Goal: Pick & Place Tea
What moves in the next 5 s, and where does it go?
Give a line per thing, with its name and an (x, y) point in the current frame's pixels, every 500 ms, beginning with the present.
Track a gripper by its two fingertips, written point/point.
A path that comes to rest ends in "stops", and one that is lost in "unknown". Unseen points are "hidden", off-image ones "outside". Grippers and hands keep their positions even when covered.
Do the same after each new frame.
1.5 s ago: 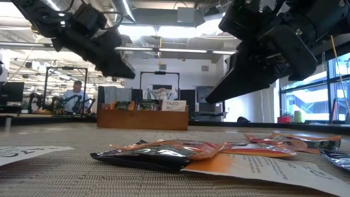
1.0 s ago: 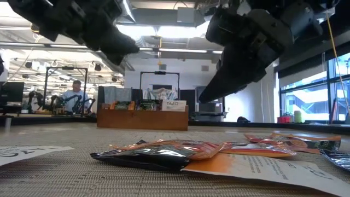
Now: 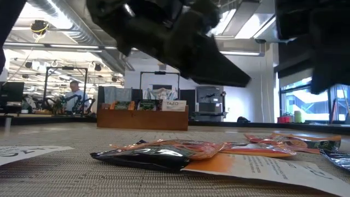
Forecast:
orange peach tea packet: (307, 142) (310, 142) (312, 142) (314, 142) (309, 143) (310, 144) (309, 144) (304, 139) (291, 124) (278, 109) (268, 107)
orange peach tea packet: (170, 148) (170, 148) (170, 148) (170, 148) (150, 140) stops
white Tazo tea packet: (268, 171) (268, 171) (268, 171) (268, 171) (205, 161) stops
robot's left gripper: (248, 83)/(249, 80) (263, 112)/(265, 111) (266, 116)/(267, 116) (276, 142)/(278, 143) (274, 144)/(277, 145) (275, 146)/(278, 147) (275, 146)/(278, 147) (275, 146)/(278, 148) (261, 111)/(263, 110) (235, 92)/(235, 90) (237, 90)/(237, 88)
robot's right gripper: (313, 88)/(313, 94) (328, 100)/(349, 121) (327, 104)/outside (330, 117)/outside (318, 132)/outside (303, 129)/(333, 152) (320, 139)/(339, 153) (335, 151)/(336, 151) (341, 129)/(342, 129) (297, 80)/(297, 80) (286, 95)/(286, 95)

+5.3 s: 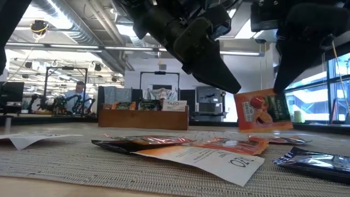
orange peach tea packet: (263, 111) (251, 106) (248, 105) (238, 109) (212, 87) (172, 28) (139, 0) (131, 0) (130, 2) (130, 7) (130, 19)
robot's left gripper: (237, 90)/(238, 88) (236, 91)/(237, 88) (236, 90)/(236, 90) (230, 95)/(230, 95) (203, 80)/(203, 80) (159, 20)/(159, 20) outside outside outside outside (124, 5)/outside
robot's right gripper: (277, 94)/(277, 94) (264, 89)/(264, 89) (259, 88)/(259, 88) (252, 85)/(252, 87) (245, 64)/(247, 65) (203, 31)/(205, 37) (132, 6)/(139, 15) (122, 6)/(129, 17) (125, 7)/(127, 10) (126, 16)/(126, 16) (127, 39)/(128, 40)

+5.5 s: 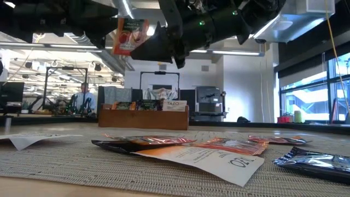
orange peach tea packet: (131, 37) (131, 36) (132, 38) (131, 37) (132, 35) (133, 49) (128, 80) (122, 99) (125, 105) (124, 106) (123, 108)
robot's left gripper: (124, 21)/(118, 12) (125, 28)/(117, 15) (126, 27)/(122, 20) (125, 24)/(123, 22) (124, 24)/(124, 24) (129, 39)/(129, 38) (123, 73)/(123, 73) (121, 85)/(121, 85) (124, 93)/(124, 93) stops
robot's right gripper: (132, 56)/(132, 56) (131, 53)/(132, 54) (132, 56)/(133, 56) (132, 55)/(132, 55) (130, 52)/(132, 54) (142, 47)/(146, 53) (144, 53)/(148, 59) stops

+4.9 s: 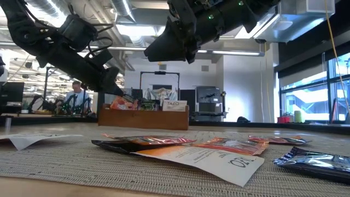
robot's left gripper: (123, 94)/(123, 94) (122, 94)/(124, 94) (132, 81)/(135, 80) (139, 47)/(133, 41) (110, 58)/(100, 52) (118, 89)/(107, 88) (117, 103)/(101, 105) (111, 82)/(107, 60) (123, 83)/(132, 59) (114, 122)/(130, 99) (120, 132)/(134, 114)
robot's right gripper: (144, 54)/(148, 59) (144, 54)/(148, 59) (144, 54)/(148, 59) (144, 54)/(148, 59) (146, 57)/(150, 63) (149, 77)/(150, 87) (176, 112)/(174, 119) (174, 131)/(170, 131) (182, 144)/(176, 141) (177, 141)/(174, 139) (176, 141)/(174, 139)

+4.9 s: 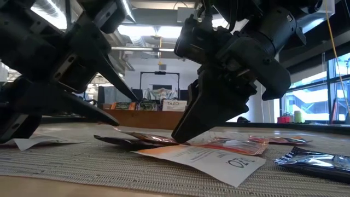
orange peach tea packet: (151, 137) (150, 137) (149, 137) (146, 137) (140, 137) (133, 137) (135, 136) (138, 129) (126, 95) (111, 72) (110, 63)
white Tazo tea packet: (205, 161) (201, 161) (199, 161) (198, 161) (195, 162) (192, 162) (192, 162) (162, 165) (147, 166) stops
robot's left gripper: (120, 128)/(135, 108) (103, 134)/(111, 126) (107, 130)/(113, 124) (101, 135)/(119, 119) (106, 134)/(126, 116) (107, 135)/(125, 120) (115, 128)/(121, 123) (117, 129)/(117, 129) (134, 53)/(134, 53) (105, 62)/(105, 62) (107, 47)/(107, 47)
robot's right gripper: (176, 141)/(174, 139) (176, 141)/(174, 139) (177, 142)/(174, 139) (177, 142)/(174, 139) (167, 132)/(166, 131) (156, 149)/(156, 148) (158, 152)/(157, 151) (175, 136)/(172, 136) (183, 97)/(179, 98) (161, 61)/(161, 70) (138, 28)/(143, 52)

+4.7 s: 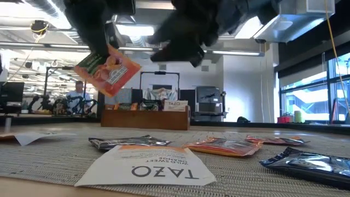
orange peach tea packet: (107, 70) (112, 57) (113, 55) (113, 57) (118, 65) (121, 59) (121, 41) (121, 48) (121, 61) (121, 75) (122, 86)
robot's left gripper: (104, 57)/(104, 57) (108, 45)/(108, 45) (110, 42)/(110, 42) (110, 42)/(110, 42) (102, 47)/(100, 44) (102, 40)/(99, 29) (108, 44)/(104, 33) (106, 40)/(103, 35) (107, 41)/(107, 40) (112, 63)/(112, 63) (116, 89)/(116, 89)
robot's right gripper: (149, 43)/(152, 60) (133, 38)/(138, 59) (133, 46)/(137, 57) (135, 52)/(135, 52) (137, 57)/(138, 57) (149, 53)/(149, 53) (142, 38)/(142, 39) (140, 32)/(140, 33) (141, 35)/(142, 37) (173, 82)/(178, 83) (176, 85)/(180, 86)

